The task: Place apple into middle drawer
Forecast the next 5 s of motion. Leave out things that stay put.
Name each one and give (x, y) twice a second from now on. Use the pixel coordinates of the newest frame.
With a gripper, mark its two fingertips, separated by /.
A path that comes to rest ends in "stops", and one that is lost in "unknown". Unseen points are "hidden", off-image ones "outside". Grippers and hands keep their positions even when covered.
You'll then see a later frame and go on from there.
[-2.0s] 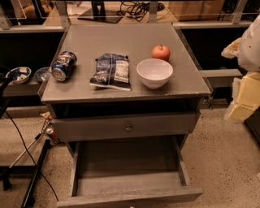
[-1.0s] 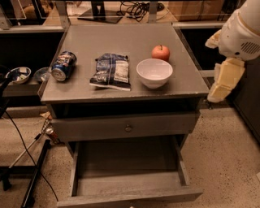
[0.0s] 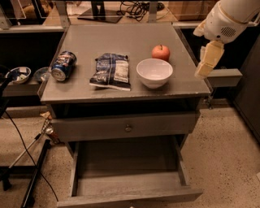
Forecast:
robot gripper with yellow fingers: (199, 76)/(195, 34) (191, 70)/(187, 30) (184, 65)/(180, 28) (174, 64)/(171, 29) (169, 63)/(168, 28) (170, 61)/(170, 26) (171, 61)/(172, 25) (170, 62)/(172, 27) (167, 62)/(171, 28) (165, 62)/(168, 28) (165, 60)/(169, 26)

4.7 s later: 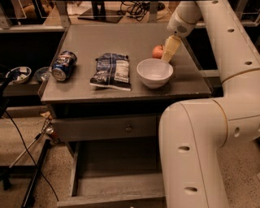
robot gripper with yellow fingers: (164, 61)/(168, 28) (166, 58)/(171, 24) (170, 52)/(176, 17) (174, 53)/(182, 18) (172, 54)/(182, 21) (168, 56)/(178, 24) (167, 56)/(177, 25) (165, 60)/(174, 31) (163, 61)/(172, 34) (161, 61)/(169, 37) (160, 62)/(167, 40)

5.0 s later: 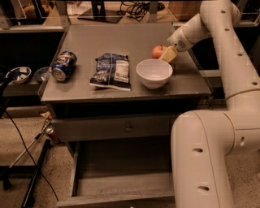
red apple: (161, 54) (161, 53) (161, 53) (161, 53) (160, 54) (160, 50) (162, 38) (168, 27) (175, 17) stops
robot gripper with yellow fingers: (160, 62)/(167, 40) (159, 62)/(165, 42) (157, 60)/(160, 47) (157, 60)/(159, 47) (157, 61)/(158, 48) (156, 57)/(158, 44) (156, 49)/(160, 32) (163, 40)/(166, 22) (169, 31)/(173, 12) (169, 31)/(173, 11) (170, 32)/(174, 10)

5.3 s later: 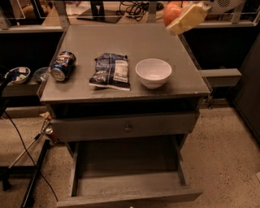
red apple: (176, 14) (173, 27) (170, 37) (165, 46) (159, 59) (154, 72) (147, 89) (140, 107) (135, 119) (131, 132) (128, 139)
robot gripper with yellow fingers: (170, 32)/(174, 9) (167, 45)/(171, 22) (162, 55)/(167, 31) (157, 64)/(161, 40) (151, 77)/(156, 52) (146, 89)/(151, 65) (139, 106)/(144, 82) (132, 123)/(137, 100) (127, 135)/(133, 112) (123, 147)/(128, 125) (119, 154)/(125, 133)

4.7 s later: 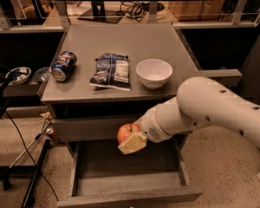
red apple: (130, 136) (127, 141) (124, 147) (122, 152) (120, 156) (120, 158) (121, 165) (122, 168) (121, 168) (127, 168) (132, 168)
robot gripper with yellow fingers: (121, 151)/(127, 129) (118, 156)/(124, 135) (116, 162)/(122, 141) (113, 166)/(120, 146) (110, 169)/(117, 150) (111, 171)/(117, 153) (112, 177)/(119, 161) (113, 179)/(119, 164) (113, 179)/(119, 164) (119, 176)/(125, 162) (123, 175)/(130, 162)

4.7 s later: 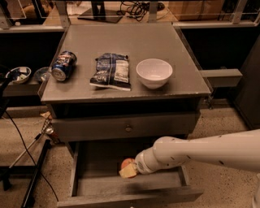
red apple: (130, 168) (133, 168) (137, 169) (140, 170) (141, 170) (134, 170) (130, 171) (128, 171) (126, 171) stops
robot gripper with yellow fingers: (121, 175)/(127, 162) (125, 175)/(131, 162) (128, 174)/(134, 163) (131, 174)/(137, 163) (133, 173)/(139, 163) (126, 175)/(132, 164) (122, 176)/(128, 165) (120, 175)/(126, 165) (118, 175)/(123, 165) stops

